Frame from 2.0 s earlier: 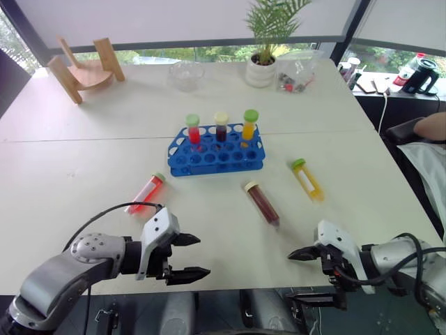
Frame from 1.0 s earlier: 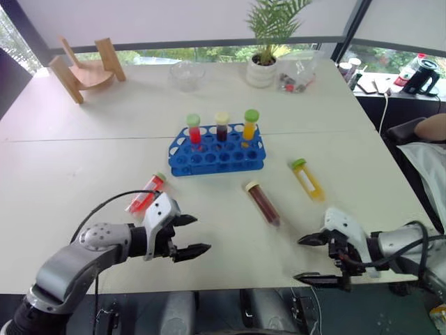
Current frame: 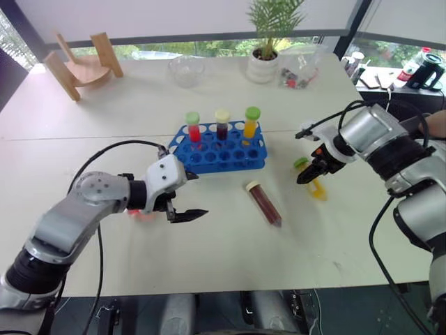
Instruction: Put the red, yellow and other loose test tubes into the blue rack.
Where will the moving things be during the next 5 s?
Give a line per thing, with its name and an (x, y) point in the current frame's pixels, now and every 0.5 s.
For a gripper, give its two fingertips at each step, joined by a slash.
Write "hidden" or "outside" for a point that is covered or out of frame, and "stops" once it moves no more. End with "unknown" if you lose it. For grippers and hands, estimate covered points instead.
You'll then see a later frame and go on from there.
yellow test tube with green cap: (310, 179) (274, 146) (255, 131) (248, 130) (244, 131) (245, 133) (247, 138) (249, 144) stops
brown test tube with cream cap: (264, 203) (254, 200) (257, 200) (258, 200) (258, 200) (258, 200) (258, 200) (258, 200) (258, 200) (259, 200) (264, 198)
red test tube with green cap: (146, 193) (137, 197) stops
blue test tube rack: (218, 149) (206, 149) (209, 149) stops
left gripper: (199, 177)/(208, 211) (174, 177)/(186, 206) (161, 168)/(173, 196) (159, 169)/(170, 197) (158, 174)/(170, 200) (158, 172)/(170, 198) (160, 170)/(172, 196) (162, 168)/(173, 194) (166, 175)/(175, 205) (178, 182)/(187, 214) (176, 184)/(187, 214)
right gripper: (308, 172)/(297, 182) (275, 139)/(266, 149) (259, 121)/(246, 127) (254, 119)/(239, 124) (251, 122)/(235, 126) (252, 124)/(236, 128) (253, 129)/(238, 133) (259, 135)/(238, 142) (277, 146)/(256, 167) (265, 185)/(249, 200) (260, 187)/(252, 200)

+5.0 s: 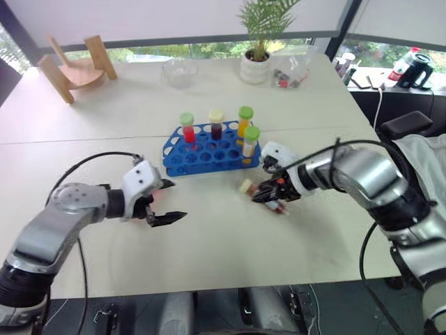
brown test tube with cream cap: (264, 198) (217, 128) (215, 134) (213, 134) (213, 134) (214, 133) (218, 131) (220, 138) (220, 147) stops
left gripper: (176, 184)/(187, 214) (149, 163)/(163, 187) (153, 164)/(167, 188) (154, 165)/(168, 188) (154, 165)/(168, 188) (155, 165)/(169, 188) (154, 165)/(168, 188) (152, 165)/(167, 188) (151, 163)/(165, 185) (126, 151)/(145, 171) (134, 169)/(146, 182)
right gripper: (260, 187)/(252, 200) (222, 116)/(207, 120) (220, 124)/(205, 127) (218, 122)/(200, 130) (224, 122)/(196, 138) (220, 122)/(204, 125) (224, 120)/(208, 122) (226, 129)/(211, 131) (231, 133)/(204, 140) (231, 142)/(207, 172) (225, 166)/(210, 203)

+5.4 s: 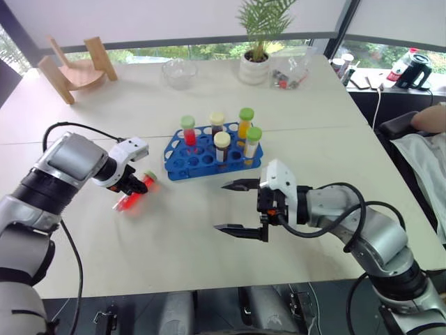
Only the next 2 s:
red test tube with green cap: (135, 192) (164, 164) (192, 142) (197, 141) (199, 141)
left gripper: (140, 184)/(147, 191) (166, 156)/(175, 163) (189, 132)/(200, 138) (193, 132)/(205, 138) (195, 132)/(208, 138)
right gripper: (221, 186)/(213, 227) (233, 176)/(223, 209) (242, 165)/(229, 192) (245, 161)/(230, 186) (245, 157)/(229, 182)

